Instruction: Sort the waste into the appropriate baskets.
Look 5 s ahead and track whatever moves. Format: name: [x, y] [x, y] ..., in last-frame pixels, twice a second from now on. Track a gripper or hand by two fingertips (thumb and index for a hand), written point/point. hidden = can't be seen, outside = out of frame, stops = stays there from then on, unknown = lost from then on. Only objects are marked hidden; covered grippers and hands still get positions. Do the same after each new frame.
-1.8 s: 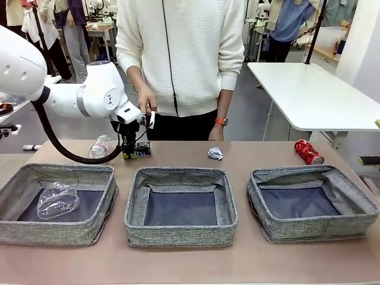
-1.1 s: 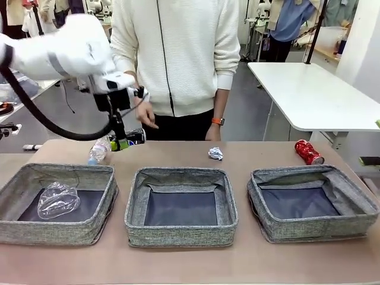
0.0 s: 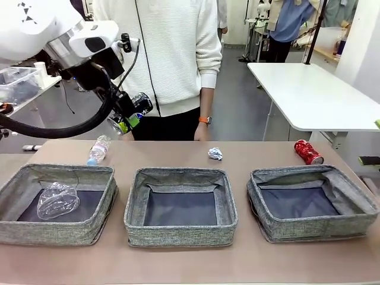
black drink can: [130, 113] [117, 99] [142, 74] [166, 49] [175, 20] [176, 20] [171, 31] [171, 36] [172, 40] stops
hand on the left: [133, 142]/[130, 150] [135, 142]/[133, 149] [143, 142]/[140, 150] [151, 142]/[147, 150] [154, 142]/[150, 150] [153, 142]/[150, 150] [153, 142]/[150, 150] [153, 142]/[149, 150] [153, 142]/[149, 150] [171, 118]/[176, 123] [184, 120]/[174, 133]
hand on the right: [195, 141]/[199, 148] [199, 141]/[204, 148] [205, 142]/[210, 149] [211, 142]/[215, 150] stops
robot's left gripper: [137, 123]/[130, 119] [125, 108]/[115, 104] [155, 88]/[139, 87] [192, 63]/[170, 68] [192, 32]/[170, 38] [196, 33]/[173, 39] [187, 48]/[167, 51] stops

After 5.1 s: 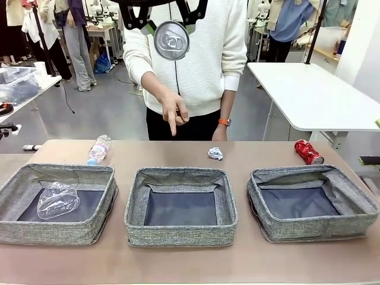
black drink can: [172, 40] [173, 69] [174, 110] [175, 170] [180, 184] [183, 200] [182, 215] [179, 216] stops
hand on the left: [186, 120]/[174, 135] [186, 121]/[173, 137] [186, 121]/[172, 138] [185, 122]/[172, 138] outside outside outside outside [136, 142]/[132, 150] [134, 142]/[131, 150] [143, 142]/[139, 150]
hand on the right: [212, 142]/[216, 150] [212, 142]/[216, 150] [212, 142]/[216, 150] [211, 142]/[216, 150] [211, 142]/[216, 150] [211, 142]/[215, 150] [210, 142]/[214, 150] [204, 141]/[209, 149] [194, 140]/[199, 148] [195, 141]/[200, 148] [201, 142]/[206, 149]
robot's left gripper: [188, 51]/[167, 53] [188, 51]/[167, 54] [185, 121]/[169, 122] [185, 186]/[171, 186] [200, 177]/[166, 178] [201, 174]/[169, 176] [203, 171]/[167, 173] [184, 131]/[157, 144] [57, 118]/[62, 149] outside/[4, 161] [0, 128]/[17, 163]

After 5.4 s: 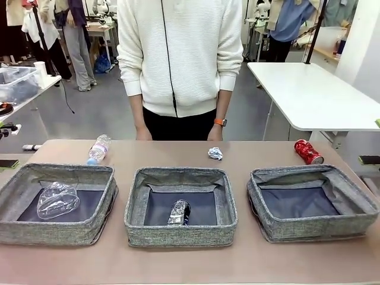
hand on the right: [208, 142]/[212, 149] [200, 117]/[209, 132] [199, 119]/[214, 137] [200, 119]/[215, 137] [199, 119]/[214, 137] stops
robot's right gripper: [361, 160]/[377, 124] [361, 160]/[377, 124] [361, 160]/[377, 124] [340, 146]/[340, 118] [268, 151]/[246, 149] [268, 151]/[246, 151] [249, 149]/[229, 152] [230, 151]/[212, 153] [226, 156]/[208, 157] [225, 155]/[207, 156] [220, 155]/[208, 155]

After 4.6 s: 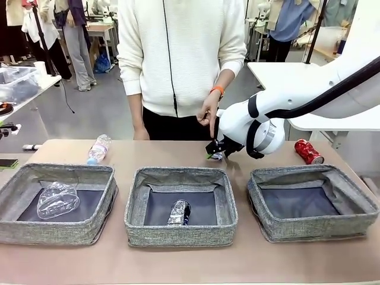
crumpled white paper: [216, 154] [215, 154] [214, 153] [214, 153] [250, 154] [265, 147] [250, 128] [235, 108] [216, 86] [197, 63] [183, 43]
hand on the left: [149, 142]/[145, 150] [149, 142]/[145, 150] [150, 142]/[146, 150] [149, 142]/[145, 150] [142, 142]/[139, 150] [139, 142]/[136, 150] [141, 142]/[138, 150] [143, 142]/[140, 150] [147, 142]/[143, 150] [151, 142]/[147, 150] [154, 142]/[150, 150]
hand on the right: [198, 119]/[212, 138] [198, 120]/[211, 138] [198, 120]/[212, 138] [197, 120]/[211, 138] [205, 133]/[212, 143] [209, 140]/[213, 146] [210, 140]/[214, 147] [211, 141]/[215, 148] stops
robot's right gripper: [220, 156]/[209, 157] [217, 155]/[211, 155] [215, 155]/[213, 155] [216, 156]/[215, 156] [264, 151]/[262, 151] [275, 155]/[272, 155] [273, 151]/[270, 152] [236, 108]/[232, 109] [182, 90]/[178, 90] [181, 63]/[177, 62] [191, 38]/[187, 37]

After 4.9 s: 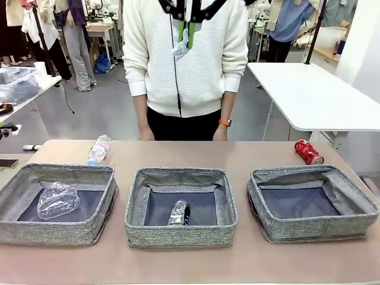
crumpled white paper: [182, 45] [186, 37] [186, 37] [186, 37] [186, 37] [186, 37] [186, 37] [229, 66] [278, 134] [307, 177] [309, 180]
hand on the right: [213, 142]/[217, 150] [211, 142]/[216, 150] [211, 142]/[216, 150] [211, 142]/[216, 150] [231, 121]/[248, 131] [241, 111]/[266, 127] [241, 111]/[267, 128] [241, 111]/[267, 128] [243, 111]/[269, 128] stops
robot's right gripper: [189, 43]/[184, 42] [193, 36]/[188, 36] [193, 36]/[188, 36] [193, 36]/[188, 36] [193, 36]/[188, 36] [193, 36]/[188, 36] [193, 36]/[188, 36] [226, 66]/[223, 64] [285, 153]/[282, 151] [314, 187]/[312, 185] [313, 192]/[303, 178]

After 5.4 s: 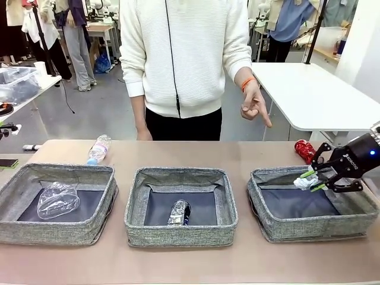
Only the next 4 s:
crumpled white paper: [306, 182] [296, 213] [293, 215] stops
hand on the left: [152, 142]/[148, 150] [151, 142]/[147, 150] [147, 142]/[144, 150] [138, 142]/[135, 150] [135, 142]/[132, 150] [138, 142]/[135, 150] [146, 142]/[143, 150] stops
hand on the right: [243, 110]/[271, 127] [243, 110]/[270, 127] [223, 117]/[232, 123] [209, 132]/[214, 135] [204, 140]/[209, 143] [204, 141]/[209, 145] [212, 138]/[218, 145] [238, 125]/[248, 131] [260, 120]/[283, 130]
robot's right gripper: [320, 195]/[301, 169] [319, 193]/[301, 168] [306, 164]/[291, 133] [293, 117]/[302, 78] [295, 123]/[304, 85] stops

